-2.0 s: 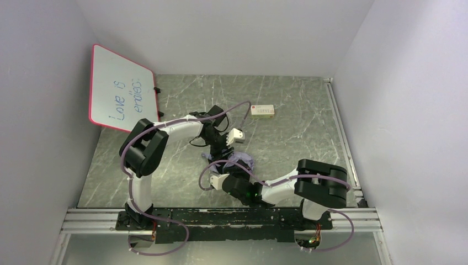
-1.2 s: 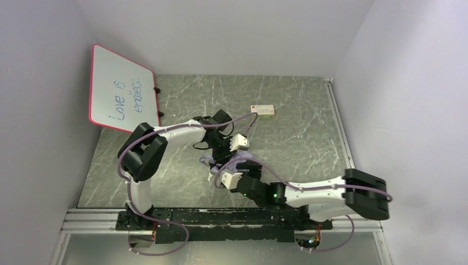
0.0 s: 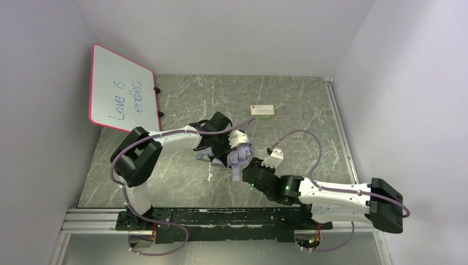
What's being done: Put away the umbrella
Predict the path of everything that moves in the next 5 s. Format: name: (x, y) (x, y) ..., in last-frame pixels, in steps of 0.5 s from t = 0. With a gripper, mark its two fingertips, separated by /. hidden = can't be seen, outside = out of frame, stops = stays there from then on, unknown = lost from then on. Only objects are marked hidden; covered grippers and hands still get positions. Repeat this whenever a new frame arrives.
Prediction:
robot's right gripper: (244, 169)/(255, 172) (233, 172)/(248, 170) (228, 176)/(244, 172) (229, 175)/(239, 173) (234, 174)/(239, 173) (239, 172)/(239, 172) (243, 179)/(243, 179) (243, 188)/(243, 188) (243, 196)/(243, 196) (240, 187)/(250, 183) (277, 133)/(292, 135)

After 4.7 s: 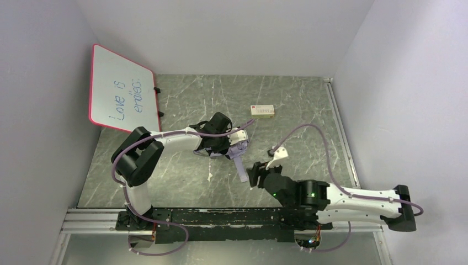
robot's left gripper: (222, 143)/(223, 147) (222, 142)/(223, 147) (225, 138)/(226, 142) (226, 137)/(227, 141) (226, 137)/(227, 142) (226, 137)/(227, 142) (218, 130)/(224, 149) (194, 121)/(209, 134) (200, 103)/(215, 117) (217, 117)/(224, 134) (227, 125)/(230, 142)
robot's right gripper: (248, 167)/(260, 164) (285, 119)/(302, 123) (260, 108)/(273, 102) (244, 124)/(246, 112) (241, 141)/(239, 129) (240, 141)/(239, 132) (239, 140)/(240, 134) (240, 141)/(241, 134) (241, 142)/(241, 135) (241, 145)/(241, 138) (241, 146)/(241, 139)

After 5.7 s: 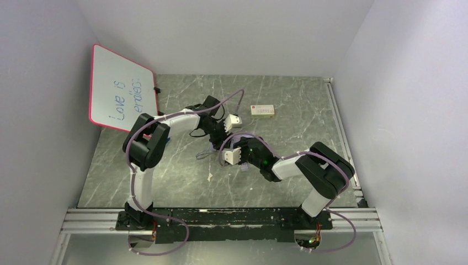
robot's right gripper: (241, 146)/(241, 139) (241, 146)/(242, 139) (240, 146)/(249, 134) (249, 153)/(261, 151) (245, 164)/(258, 160) (239, 165)/(252, 161) (240, 163)/(249, 160) (244, 162)/(248, 161) (245, 161)/(245, 161) (241, 163)/(241, 163) (239, 173)/(239, 173)

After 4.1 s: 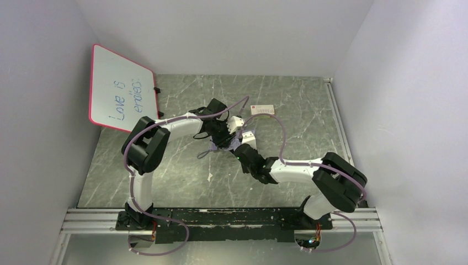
folded lavender umbrella: (233, 143) (233, 144) (233, 142) (229, 133) stops
robot's left gripper: (227, 142)/(228, 147) (227, 143)/(229, 147) (227, 143)/(228, 148) (222, 134)/(224, 139) (223, 134)/(225, 139) (225, 134)/(227, 138) (225, 133)/(227, 138) (226, 133)/(227, 138) (226, 134)/(227, 139) (225, 134)/(227, 140) (214, 120)/(225, 136)
robot's right gripper: (245, 162)/(245, 162) (240, 165)/(240, 165) (239, 180)/(239, 180) (240, 188)/(240, 188) (253, 157)/(261, 158) (269, 124)/(278, 126) (259, 103)/(269, 102) (244, 115)/(249, 106) (240, 135)/(240, 124) (238, 135)/(238, 129) (237, 136)/(237, 130)

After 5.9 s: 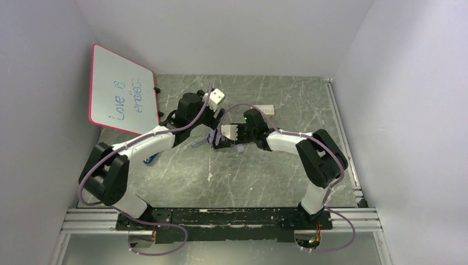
folded lavender umbrella: (230, 138) (230, 138) (230, 139) (230, 139) (230, 139) (230, 139) (231, 139) (233, 140) (232, 142) (232, 145) (231, 149)
robot's left gripper: (209, 104)/(223, 116) (220, 108)/(228, 121) (224, 123)/(231, 134) (225, 130)/(229, 138) (227, 139)/(229, 142) (228, 140)/(229, 142) (230, 139)/(232, 142) (232, 141)/(233, 144) (232, 143)/(233, 146) (232, 146)/(232, 149) (230, 149)/(230, 151)
robot's right gripper: (237, 137)/(238, 131) (237, 138)/(238, 132) (238, 139)/(238, 132) (237, 140)/(237, 134) (237, 141)/(238, 135) (240, 152)/(242, 140) (255, 135)/(267, 130) (274, 123)/(287, 124) (282, 94)/(295, 93) (255, 119)/(259, 108) (243, 143)/(241, 132)

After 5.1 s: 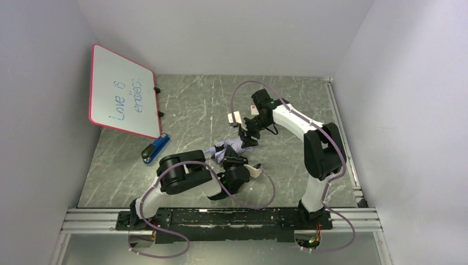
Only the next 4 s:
robot's left gripper: (230, 149)/(230, 151) (230, 149)/(230, 152) (230, 149)/(230, 152) (225, 147)/(225, 154) (220, 142)/(233, 159) (188, 123)/(207, 132) (212, 117)/(226, 129) (219, 138)/(227, 149) (222, 149)/(229, 159)
robot's right gripper: (241, 147)/(238, 136) (240, 148)/(237, 137) (239, 147)/(238, 142) (237, 148)/(236, 143) (237, 148)/(236, 143) (238, 151)/(237, 145) (238, 154)/(238, 148) stops

